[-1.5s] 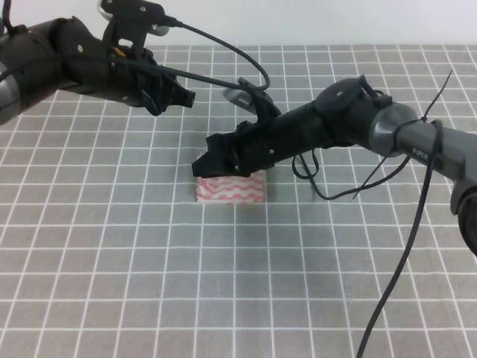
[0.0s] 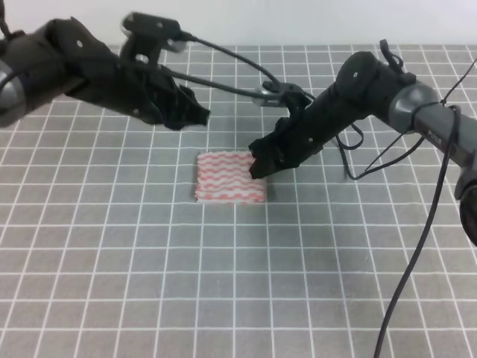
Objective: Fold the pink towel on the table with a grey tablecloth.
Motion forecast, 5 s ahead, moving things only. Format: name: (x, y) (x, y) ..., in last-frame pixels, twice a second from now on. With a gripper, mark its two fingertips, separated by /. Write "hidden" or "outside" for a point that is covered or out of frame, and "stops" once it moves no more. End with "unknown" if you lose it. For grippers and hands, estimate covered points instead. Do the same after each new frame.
left gripper: (206, 122)/(209, 113) (217, 170)/(220, 160) (216, 189)/(221, 178) (204, 142)/(207, 126) (189, 81)/(189, 58) (119, 111)/(105, 75) (68, 211)/(61, 143) (16, 310)/(16, 212) (8, 342)/(11, 236) (13, 353)/(22, 257) (13, 353)/(22, 257)
right gripper: (254, 176)/(250, 169) (251, 169)/(247, 162) (255, 187)/(250, 179) (260, 136)/(256, 127) (266, 66)/(262, 57) (253, 19)/(250, 7) (363, 67)/(351, 30) (473, 116)/(452, 54) outside (474, 184)/(449, 119) (469, 203)/(449, 135)

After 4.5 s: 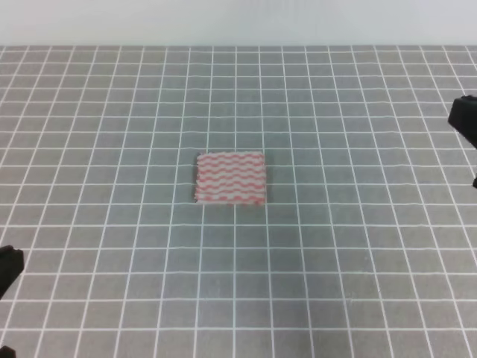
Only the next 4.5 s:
right gripper: (474, 184)/(449, 119) (469, 203)/(449, 135) (470, 240)/(456, 160) outside outside outside outside outside outside outside

